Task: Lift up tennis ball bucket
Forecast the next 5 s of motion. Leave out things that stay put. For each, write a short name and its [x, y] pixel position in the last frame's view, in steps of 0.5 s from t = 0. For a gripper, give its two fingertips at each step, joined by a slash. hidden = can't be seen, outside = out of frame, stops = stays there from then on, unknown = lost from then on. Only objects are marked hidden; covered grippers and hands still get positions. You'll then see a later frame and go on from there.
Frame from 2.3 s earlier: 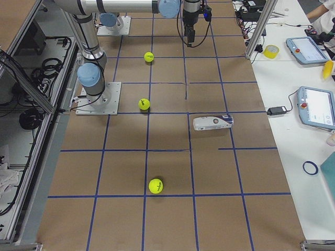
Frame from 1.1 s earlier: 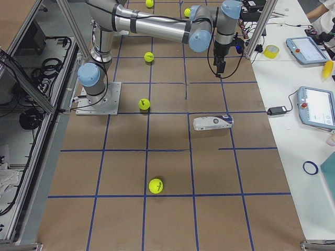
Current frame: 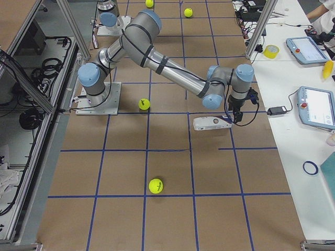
white tennis ball can: [213, 123] [213, 123] [211, 116] [207, 98] [202, 80] [200, 65] [198, 53] [192, 50] [188, 48] stops
left gripper: [236, 124]/[234, 118] [233, 126]/[232, 119] [229, 119]/[228, 112] [224, 98]/[221, 91] [219, 76]/[214, 71] [210, 57]/[203, 55] [201, 42]/[192, 42] [196, 39]/[187, 40] [194, 37]/[184, 37] [202, 37]/[190, 36] [208, 38]/[195, 35]

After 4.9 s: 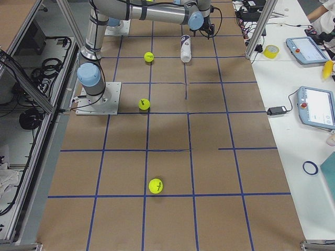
white tennis ball can: [186, 49] [186, 49] [186, 49] [186, 49] [186, 49] [187, 47] [191, 40] [196, 30] [203, 15] [205, 22] [204, 26]
left gripper: [208, 38]/[195, 36] [205, 37]/[194, 34] [202, 36]/[193, 32] [199, 36]/[193, 30] [194, 37]/[190, 33] [188, 39]/[187, 35] [184, 41]/[183, 37] [183, 41]/[183, 37] [188, 39]/[188, 35] [191, 38]/[191, 33] [192, 36]/[191, 32]
right gripper: outside outside outside outside outside [185, 33]/[193, 34] [189, 26]/[198, 27] [195, 16]/[203, 18] [202, 4]/[210, 5] [203, 9]/[212, 11] [202, 13]/[211, 14]

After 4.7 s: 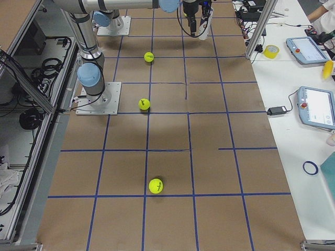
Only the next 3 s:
white tennis ball can: [205, 24] [203, 28] [202, 30] stops
left gripper: [193, 37]/[192, 33] [191, 36]/[191, 32] [190, 35]/[189, 31] [189, 33]/[189, 29] [189, 32]/[188, 29] [187, 34]/[187, 30] [186, 36]/[185, 32]
right gripper: [203, 11]/[212, 13] [201, 14]/[210, 15] [200, 15]/[208, 15] [199, 12]/[207, 10] [198, 9]/[206, 6] outside outside

